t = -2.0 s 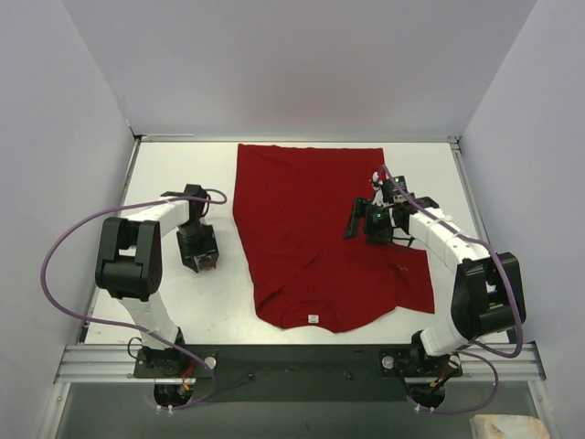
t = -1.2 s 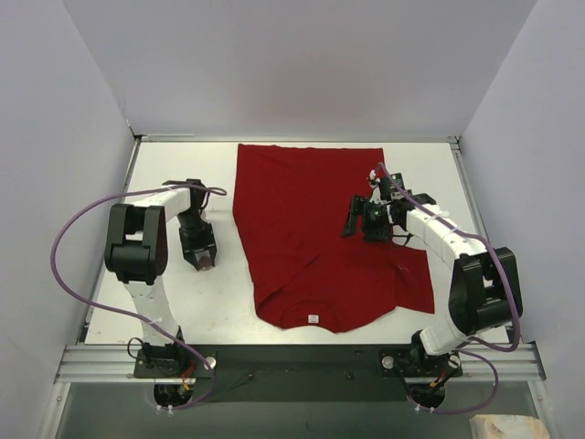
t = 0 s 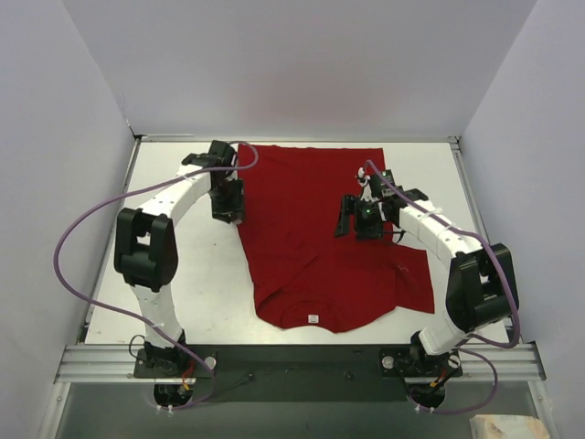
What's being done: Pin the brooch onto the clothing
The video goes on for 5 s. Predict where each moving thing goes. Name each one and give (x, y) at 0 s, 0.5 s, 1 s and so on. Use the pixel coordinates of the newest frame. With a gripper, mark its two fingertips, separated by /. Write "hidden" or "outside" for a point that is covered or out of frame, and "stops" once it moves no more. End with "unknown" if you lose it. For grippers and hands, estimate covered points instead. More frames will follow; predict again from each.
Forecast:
round silver brooch: (237, 219) (284, 206) (298, 215) (309, 222) hidden hidden hidden (309, 222) stops
robot's left gripper: (230, 223)/(245, 220) (275, 206)/(289, 206) (302, 223)/(316, 224) (299, 217)/(320, 220) (298, 231)/(320, 240) (300, 251)/(315, 258) (305, 252)/(305, 252) (268, 234)/(268, 234) (208, 256)/(208, 256) (180, 269)/(193, 265) (167, 268)/(198, 259)
robot's right gripper: (337, 237)/(355, 239) (344, 234)/(362, 237) (349, 237)/(367, 240) (349, 237)/(367, 240) (354, 237)/(372, 241) (361, 236)/(379, 242) (361, 237)/(379, 243) (357, 239)/(375, 244) (343, 244)/(361, 247) (338, 245)/(356, 248) (334, 241)/(352, 243)

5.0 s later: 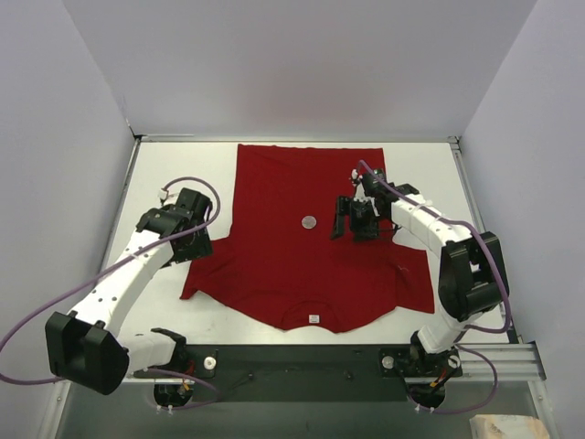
robot's left gripper: (170, 264)/(200, 256) (216, 235)/(241, 231) (278, 215)/(296, 211) (303, 217)/(314, 214) (302, 221)/(310, 218) (301, 225)/(307, 223) stops
robot's right gripper: (333, 239)/(352, 241) (325, 229)/(343, 230) (317, 210)/(326, 212) (312, 217)/(319, 219) (311, 217)/(317, 219) (310, 218)/(314, 219) (310, 218)/(316, 220) (310, 219)/(315, 221) (312, 222)/(314, 223) stops

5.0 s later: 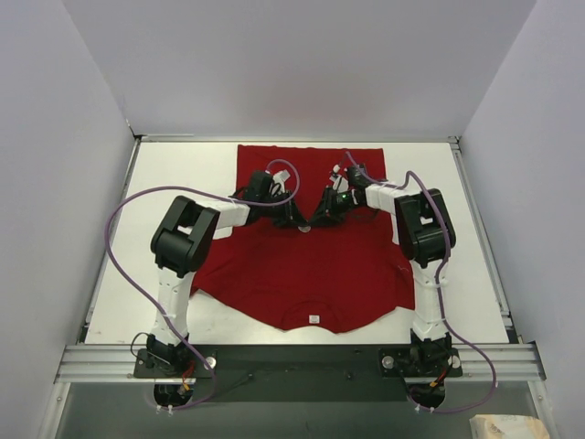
round silver brooch: (304, 226) (302, 226) (294, 209) (288, 194) (286, 195) (287, 193) (290, 196) hidden hidden hidden hidden
robot's left gripper: (304, 225)/(308, 223) (302, 224)/(304, 223) (291, 212)/(293, 211) (288, 190)/(290, 190) (287, 189)/(289, 189) (288, 189)/(289, 189) (277, 186)/(289, 186) (283, 181)/(310, 193) (300, 201)/(320, 219) (305, 201)/(320, 213) (310, 206)/(310, 206)
robot's right gripper: (309, 225)/(310, 226) (307, 218)/(311, 220) (307, 211)/(315, 216) (303, 192)/(309, 196) (292, 189)/(294, 192) (291, 190)/(291, 190) (293, 194)/(294, 194) (309, 200)/(310, 200) (316, 201)/(317, 202) stops

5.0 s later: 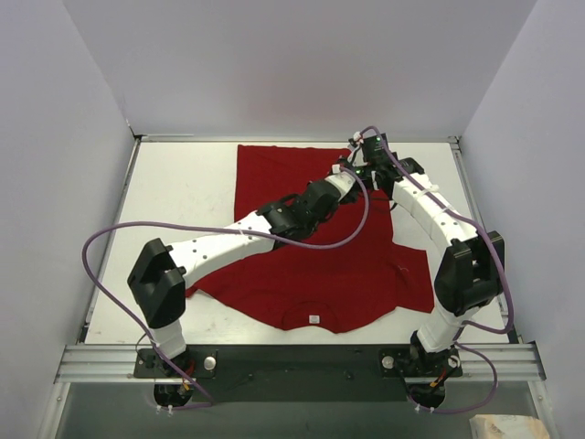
round silver brooch: hidden hidden (284, 182) (288, 188) (287, 190) (286, 187) (288, 189) (300, 203) (308, 212) (306, 221) (306, 230)
robot's left gripper: (310, 205)/(310, 205) (283, 194)/(283, 194) (280, 184)/(280, 184) (289, 194)/(289, 194) (287, 194)/(287, 194) (287, 189)/(287, 189) (286, 188)/(286, 188) (280, 192)/(287, 197) (264, 206)/(273, 216) (247, 206)/(260, 207) (281, 227)/(295, 227)
robot's right gripper: (315, 201)/(316, 201) (314, 192)/(322, 197) (311, 176)/(320, 182) (297, 184)/(301, 186) (292, 185)/(292, 185) (290, 187)/(290, 187) (289, 187)/(290, 187) (305, 204)/(305, 204) (317, 217)/(317, 217) (307, 214)/(307, 214) (311, 233)/(311, 232)

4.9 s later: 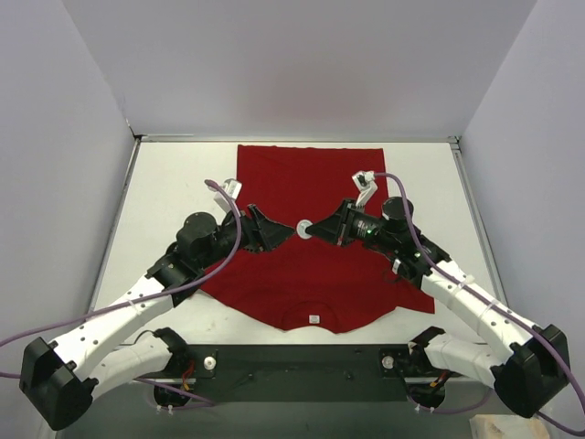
robot's left gripper: (280, 228)/(294, 228) (288, 225)/(299, 227) (296, 224)/(303, 226) (305, 224)/(306, 224) (304, 223)/(304, 223) (301, 224)/(301, 224) stops
robot's right gripper: (308, 230)/(309, 230) (313, 230)/(314, 230) (313, 228)/(314, 228) (313, 226)/(313, 226) (311, 225)/(316, 223) (313, 222)/(318, 220) (309, 222)/(309, 222) (307, 221)/(307, 221) (303, 223)/(306, 222) (313, 236)/(323, 225) (313, 234)/(326, 224)

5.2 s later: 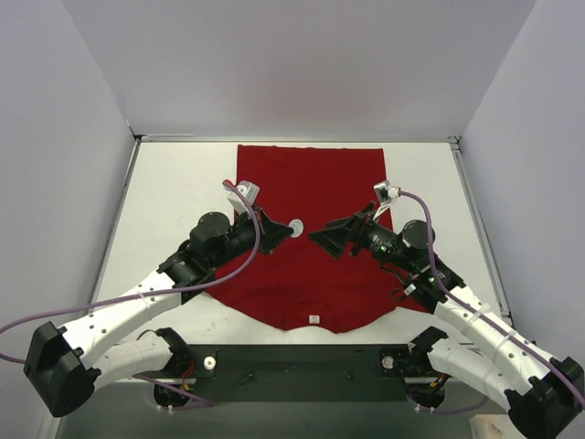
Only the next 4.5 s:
round silver brooch: (296, 228) (268, 237) hidden hidden hidden hidden hidden hidden hidden hidden
robot's left gripper: (292, 228)/(292, 228) (264, 238)/(264, 238) (254, 242)/(254, 242) (258, 245)/(258, 245) (253, 249)/(253, 249) (253, 249)/(253, 249) (255, 253)/(255, 253) (254, 252)/(254, 252) (259, 254)/(259, 254) (270, 254)/(270, 254)
robot's right gripper: (312, 234)/(326, 224) (312, 233)/(326, 225) (330, 218)/(347, 220) (343, 221)/(362, 232) (353, 225)/(373, 239) (361, 225)/(381, 240) (373, 225)/(394, 242) (377, 226)/(398, 243) (389, 224)/(408, 243) (389, 225)/(408, 244)

